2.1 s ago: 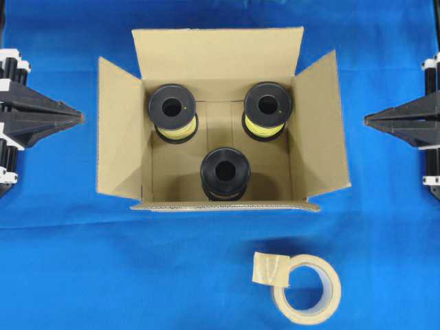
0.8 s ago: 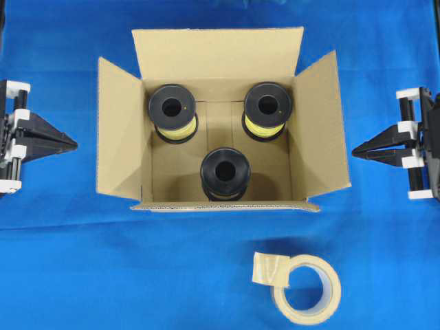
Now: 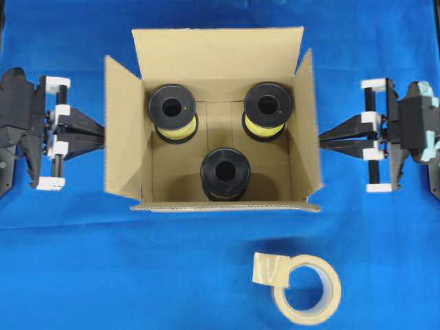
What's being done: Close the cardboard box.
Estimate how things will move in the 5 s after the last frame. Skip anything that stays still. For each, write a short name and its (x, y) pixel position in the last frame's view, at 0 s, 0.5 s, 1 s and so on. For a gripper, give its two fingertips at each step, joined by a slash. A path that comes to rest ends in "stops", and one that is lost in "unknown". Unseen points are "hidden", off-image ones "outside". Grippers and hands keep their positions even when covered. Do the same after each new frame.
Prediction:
cardboard box: (216, 121) (222, 120) (222, 120) (222, 120) (222, 117) (221, 113) stops
robot's left gripper: (115, 141)/(115, 144) (142, 143)/(141, 146) (165, 149)/(165, 152) (187, 135)/(187, 138) (216, 98)/(217, 101) (243, 76)/(244, 79) (241, 79)/(242, 82) (239, 81)/(240, 84) stops
robot's right gripper: (317, 146)/(317, 140) (279, 141)/(279, 135) (270, 143)/(270, 138) (269, 143)/(270, 138) (269, 143)/(270, 137) (269, 143)/(270, 137) (269, 143)/(270, 137) (275, 148)/(275, 142) (320, 231)/(317, 224) (313, 251)/(310, 245) (300, 208)/(298, 202)

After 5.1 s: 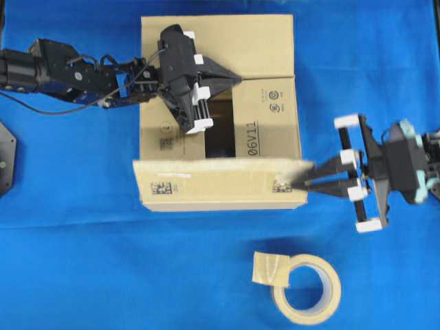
cardboard box: (221, 113) (221, 113) (221, 113) (221, 113) (221, 113) (221, 113) (221, 113) (222, 128) (222, 142) stops
robot's left gripper: (237, 84)/(238, 87) (237, 85)/(238, 88) (238, 89)/(238, 91) (227, 72)/(228, 75) outside outside (217, 6)/(218, 9) (216, 31)/(217, 34) (207, 93)/(207, 96) (197, 124)/(198, 127) (194, 129)/(194, 132)
robot's right gripper: (298, 192)/(296, 186) (291, 165)/(291, 160) (291, 165)/(291, 160) (291, 165)/(291, 160) (290, 165)/(290, 160) (290, 165)/(289, 160) (289, 165)/(289, 160) (289, 165)/(289, 160) (288, 164)/(288, 159) (288, 163)/(287, 157) (287, 156)/(287, 150)

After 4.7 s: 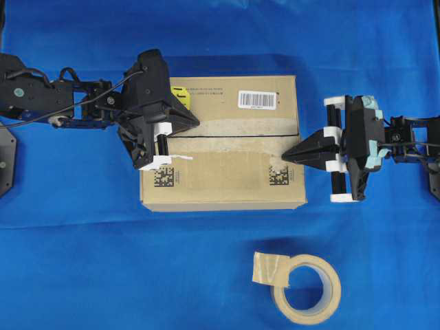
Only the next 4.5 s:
robot's left gripper: (194, 128)/(195, 131) (194, 130)/(194, 133) (194, 131)/(194, 134) (181, 129)/(181, 132) (155, 134)/(155, 137) (158, 140)/(158, 143) stops
robot's right gripper: (287, 159)/(287, 153) (287, 141)/(287, 135) (289, 135)/(289, 130) (289, 135)/(289, 130) (288, 136)/(289, 130) (288, 136)/(289, 130) (288, 136)/(289, 131) stops

